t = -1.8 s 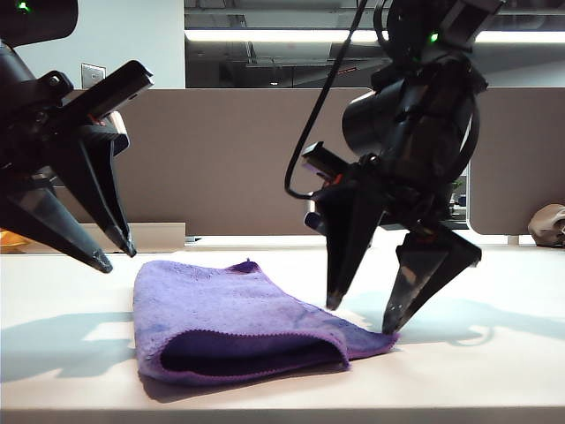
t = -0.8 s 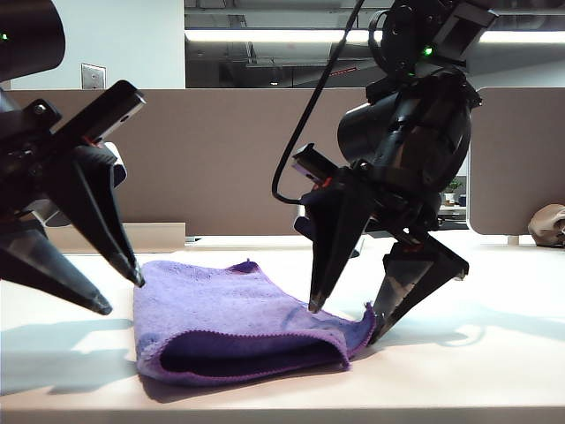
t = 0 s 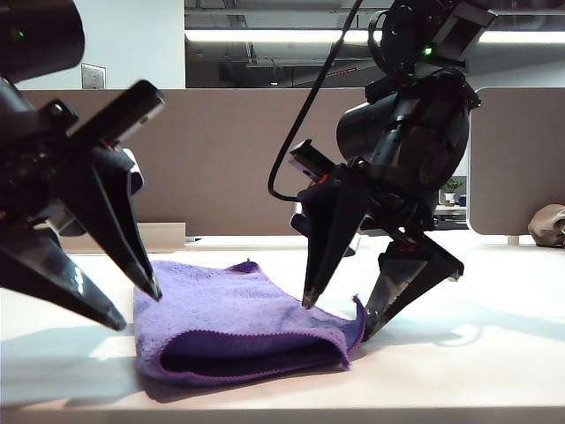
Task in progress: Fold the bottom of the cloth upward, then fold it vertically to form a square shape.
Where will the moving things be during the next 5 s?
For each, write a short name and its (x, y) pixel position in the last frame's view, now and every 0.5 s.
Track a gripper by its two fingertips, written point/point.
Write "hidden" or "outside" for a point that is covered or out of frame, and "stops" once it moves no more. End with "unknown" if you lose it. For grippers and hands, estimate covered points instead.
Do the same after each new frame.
purple cloth: (236, 324) (235, 324) (235, 324) (232, 329) (230, 331) (231, 330) (232, 328) (229, 331) (231, 327) (233, 310) (230, 282)
robot's left gripper: (140, 325)/(176, 293) (143, 348)/(195, 300) (146, 375)/(201, 325) (165, 388)/(215, 339) (169, 393)/(220, 344) (173, 380)/(221, 336) (131, 382)/(183, 345) (164, 388)/(216, 348) (192, 373)/(208, 360) (212, 349)/(218, 344) (243, 249)/(247, 244)
robot's right gripper: (305, 309)/(360, 344) (301, 306)/(356, 342) (300, 305)/(355, 342) (298, 304)/(353, 341) (297, 302)/(351, 340) (297, 302)/(351, 340) (296, 302)/(349, 339) (295, 301)/(348, 339) (309, 310)/(337, 330) (317, 316)/(324, 321) (287, 256)/(290, 260)

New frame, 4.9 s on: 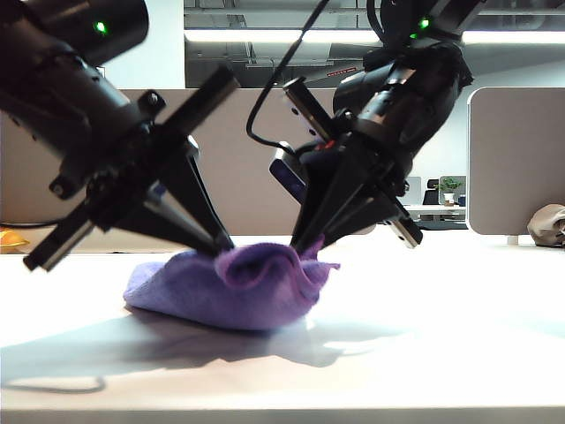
purple cloth: (233, 286) (209, 257) (188, 234) (177, 232) (177, 232) (163, 284) stops
robot's left gripper: (250, 258)/(254, 253) (189, 219)/(193, 214) (153, 193)/(156, 189) (131, 191)/(134, 187) (143, 177)/(156, 157) (136, 188)/(156, 159) (113, 206)/(133, 180) (76, 209)/(100, 195) (72, 253)/(97, 239) (70, 279)/(96, 264) (81, 287)/(104, 273)
robot's right gripper: (289, 260)/(293, 264) (263, 214)/(266, 217) (231, 185)/(234, 188) (213, 177)/(215, 181) (202, 155)/(232, 199) (202, 153)/(233, 199) (217, 150)/(242, 182) (285, 153)/(317, 166) (293, 159)/(326, 172) (293, 159)/(326, 172) (289, 160)/(322, 173)

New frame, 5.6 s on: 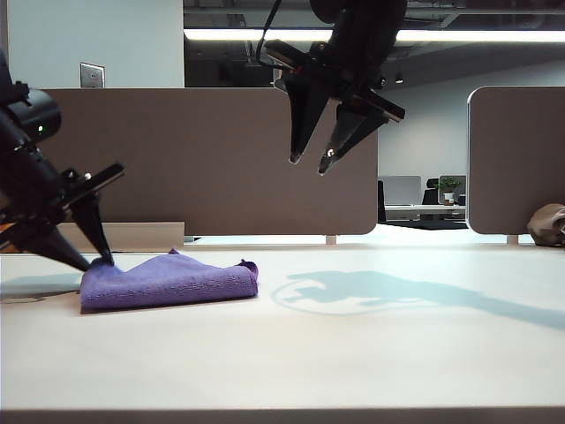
purple cloth: (167, 282) (167, 278) (164, 274) (165, 261) (165, 256) (164, 262) (166, 272) (167, 278) stops
robot's left gripper: (101, 277)/(119, 265) (130, 252)/(134, 248) (162, 239)/(164, 236) (164, 228)/(166, 226) (166, 198)/(168, 196) (174, 204)/(176, 202) (167, 216)/(169, 214) (119, 246)/(153, 235) (128, 225)/(147, 218) (136, 148)/(139, 147) (117, 53)/(119, 52)
robot's right gripper: (292, 162)/(322, 174) (291, 162)/(321, 173) (291, 162)/(320, 173) (290, 161)/(319, 173) (292, 162)/(321, 174) (294, 164)/(325, 175) (291, 162)/(321, 174) (292, 162)/(328, 177) (308, 169)/(315, 172) (310, 155)/(313, 156) (306, 68)/(308, 69)

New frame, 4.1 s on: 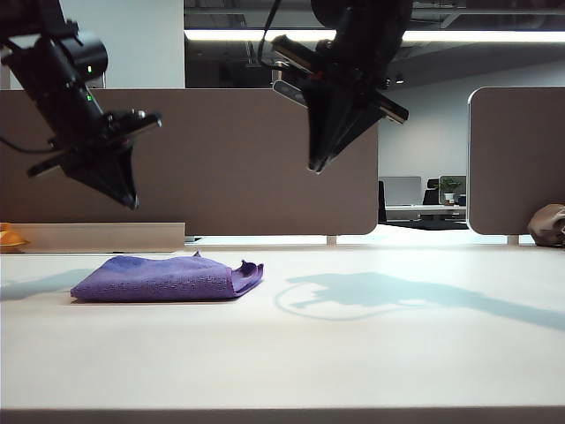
robot's left gripper: (140, 207)/(143, 206) (131, 128)/(134, 127) (104, 27)/(106, 26) outside outside outside outside outside outside stops
robot's right gripper: (312, 170)/(317, 172) (311, 138)/(314, 139) (304, 37)/(307, 39) outside outside (305, 30)/(308, 31) (331, 122)/(335, 123) (345, 192)/(348, 192) (323, 191)/(327, 192) (398, 56)/(402, 57) (490, 31)/(493, 33)

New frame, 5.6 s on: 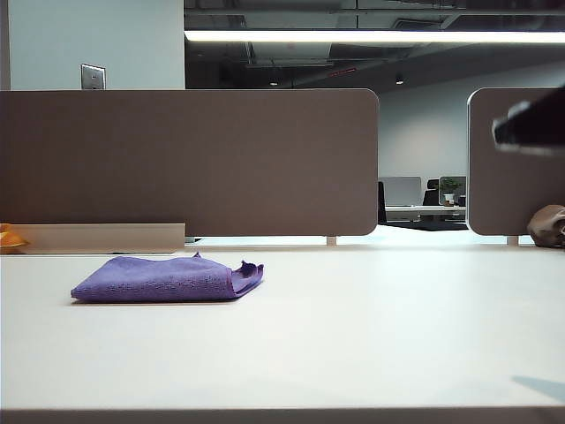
robot's right gripper: (509, 129)/(512, 131) (524, 212)/(527, 213) (563, 193)/outside outside outside outside stops

